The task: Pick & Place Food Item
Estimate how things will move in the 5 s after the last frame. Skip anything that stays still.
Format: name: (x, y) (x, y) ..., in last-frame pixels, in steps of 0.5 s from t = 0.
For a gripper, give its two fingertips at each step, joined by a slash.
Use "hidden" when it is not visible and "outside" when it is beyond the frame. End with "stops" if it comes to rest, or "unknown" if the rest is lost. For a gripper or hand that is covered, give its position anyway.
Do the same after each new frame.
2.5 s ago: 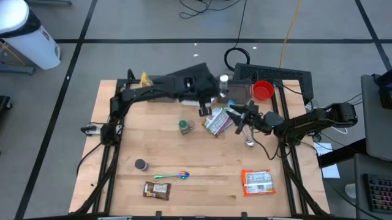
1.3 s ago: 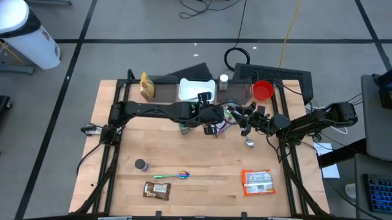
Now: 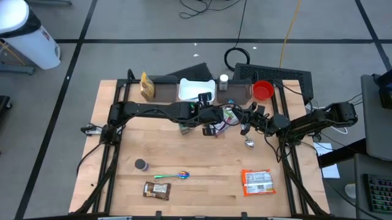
silver spoon: (230, 111) (230, 111) (230, 111) (223, 104) (211, 88) (204, 79) (203, 81) (202, 86) (201, 91) (199, 94) (198, 96)
robot's left gripper: (216, 112)/(216, 112) (216, 112)/(216, 114) (215, 110)/(215, 110) (211, 104)/(211, 104) (200, 86)/(200, 87) (192, 75)/(192, 76) (196, 84)/(196, 84) (196, 91)/(196, 91) (195, 92)/(195, 93) (193, 96)/(193, 96) (193, 96)/(193, 97)

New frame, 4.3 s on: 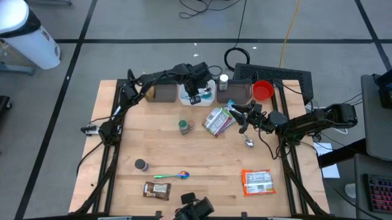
robot's left gripper: (194, 95)/(194, 95) (193, 96)/(193, 97) (193, 95)/(194, 97) (193, 86)/(194, 89) (194, 93)/(195, 96) (189, 123)/(189, 126) (182, 115)/(183, 118) (181, 114)/(182, 117) (182, 114)/(183, 117) (178, 104)/(179, 107) (182, 109)/(183, 112)
robot's right gripper: (229, 110)/(231, 106) (229, 110)/(231, 106) (229, 110)/(231, 106) (229, 111)/(231, 106) (229, 111)/(231, 107) (228, 112)/(230, 107) (228, 111)/(231, 107) (228, 111)/(231, 107) (228, 113)/(230, 108) (228, 111)/(230, 107) (227, 124)/(227, 120)

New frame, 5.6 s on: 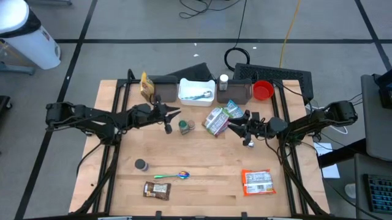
robot's left gripper: (180, 108)/(181, 111) (181, 113)/(182, 117) (181, 116)/(183, 125) (179, 121)/(181, 131) (178, 122)/(180, 131) (177, 121)/(180, 129) (178, 124)/(181, 133) (178, 121)/(181, 132) (181, 124)/(185, 135) stops

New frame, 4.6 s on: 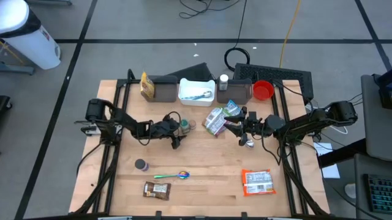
green-lidded spice jar: (185, 126) (185, 126) (184, 125) (184, 125) (184, 125) (182, 128) (185, 131) (185, 130) (186, 130) (189, 131) (194, 131)
robot's right gripper: (223, 124)/(224, 119) (223, 124)/(224, 118) (223, 124)/(224, 118) (223, 124)/(224, 118) (223, 124)/(224, 118) (215, 133)/(214, 126) (189, 134)/(189, 123) (188, 135)/(188, 122) (187, 134)/(187, 122) (187, 135)/(187, 124) (191, 137)/(191, 127)

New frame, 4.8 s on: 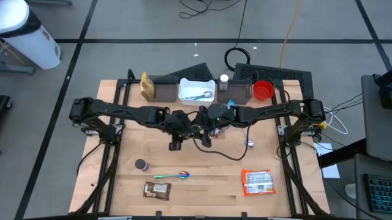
green-lidded spice jar: (194, 131) (194, 131) (194, 131) (194, 131) (194, 131) (199, 122) (207, 111) (222, 92) (230, 85) (232, 85) (234, 86)
robot's left gripper: (186, 130)/(186, 139) (186, 130)/(186, 139) (186, 131)/(186, 139) (186, 130)/(186, 139) (182, 129)/(182, 139) (179, 124)/(178, 135) (175, 126)/(175, 136) (176, 124)/(175, 135) (176, 120)/(177, 130) stops
robot's right gripper: (189, 136)/(188, 125) (191, 137)/(191, 127) (190, 136)/(190, 127) (191, 135)/(191, 127) (192, 135)/(192, 127) (197, 133)/(197, 125) (208, 111)/(210, 103) (225, 90)/(229, 83) (233, 84)/(237, 78) stops

